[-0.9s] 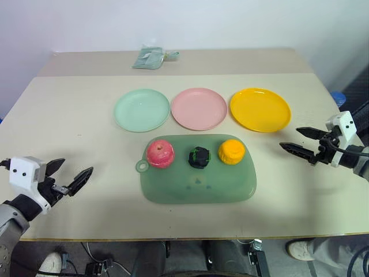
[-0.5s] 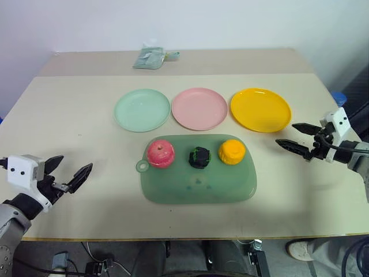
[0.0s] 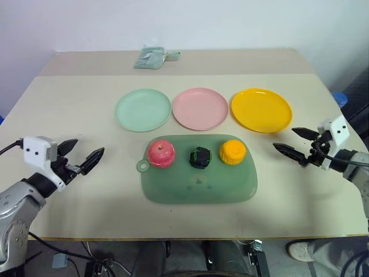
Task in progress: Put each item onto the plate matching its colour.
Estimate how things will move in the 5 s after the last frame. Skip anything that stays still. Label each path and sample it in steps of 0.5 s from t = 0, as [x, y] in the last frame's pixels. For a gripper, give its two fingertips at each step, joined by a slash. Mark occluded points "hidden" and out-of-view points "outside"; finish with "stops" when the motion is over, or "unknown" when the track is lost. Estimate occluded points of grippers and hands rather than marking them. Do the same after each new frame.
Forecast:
pink round cake: [160, 154] [160, 154] [161, 153] [162, 151] [183, 123] [195, 109] [193, 113] stops
dark green cake: [199, 158] [199, 158] [199, 158] [199, 158] [199, 158] [199, 158] [202, 158] [199, 143] [148, 117] [135, 112] [134, 113]
yellow round cake: [232, 152] [232, 152] [232, 152] [232, 152] [232, 152] [232, 152] [232, 152] [232, 152] [232, 152] [232, 152] [237, 145]
left gripper: [78, 139]/[104, 148] [100, 132]/[122, 143] [142, 128]/[157, 146] [155, 135]/[167, 153] [182, 112]/[193, 127] [190, 92]/[202, 109] [197, 123]/[205, 148] [199, 134]/[204, 152] [146, 111]/[155, 119] [134, 115]/[160, 130] [147, 132]/[170, 152]
right gripper: [292, 129]/[273, 144] [291, 133]/[271, 147] [287, 137]/[269, 153] [284, 149]/[268, 167] [279, 146]/[263, 166] [277, 144]/[260, 164] [268, 149]/[253, 171] [264, 150]/[250, 172] [263, 143]/[247, 164] [242, 140]/[226, 161] [240, 136]/[224, 152]

